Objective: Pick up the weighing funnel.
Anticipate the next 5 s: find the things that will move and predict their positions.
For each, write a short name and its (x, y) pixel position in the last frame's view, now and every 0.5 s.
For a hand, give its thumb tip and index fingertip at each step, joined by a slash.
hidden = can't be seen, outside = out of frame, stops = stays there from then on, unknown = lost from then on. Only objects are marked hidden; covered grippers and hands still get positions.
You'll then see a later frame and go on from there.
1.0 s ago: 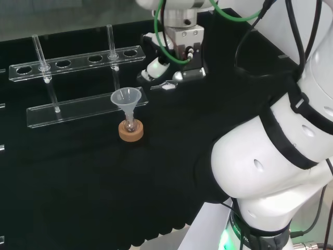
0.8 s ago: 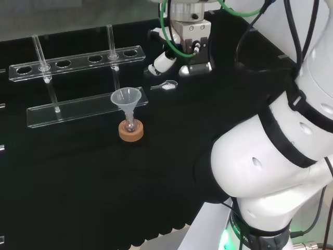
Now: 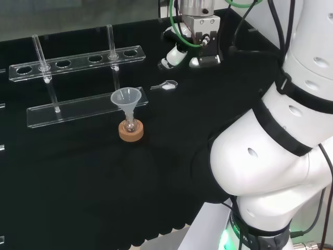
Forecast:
white and black robot hand: (161, 66)/(164, 41) (168, 64)/(171, 41) (169, 69)/(171, 48) (166, 75)/(169, 57) (166, 83)/(168, 67) (166, 86)/(167, 70) (166, 88)/(166, 73) (166, 89)/(165, 75) (165, 89)/(165, 76) (165, 90)/(165, 77) (166, 91)/(166, 79)

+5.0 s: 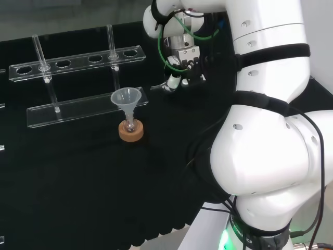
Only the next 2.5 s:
small glass weighing funnel with white powder: (165, 85) (165, 85) (165, 84) (167, 79) (169, 75) (172, 73)
white and black robot hand: (166, 91)/(166, 79) (165, 92)/(166, 80) (166, 90)/(168, 79) (167, 85)/(170, 74) (170, 81)/(172, 70) (172, 79)/(174, 68)

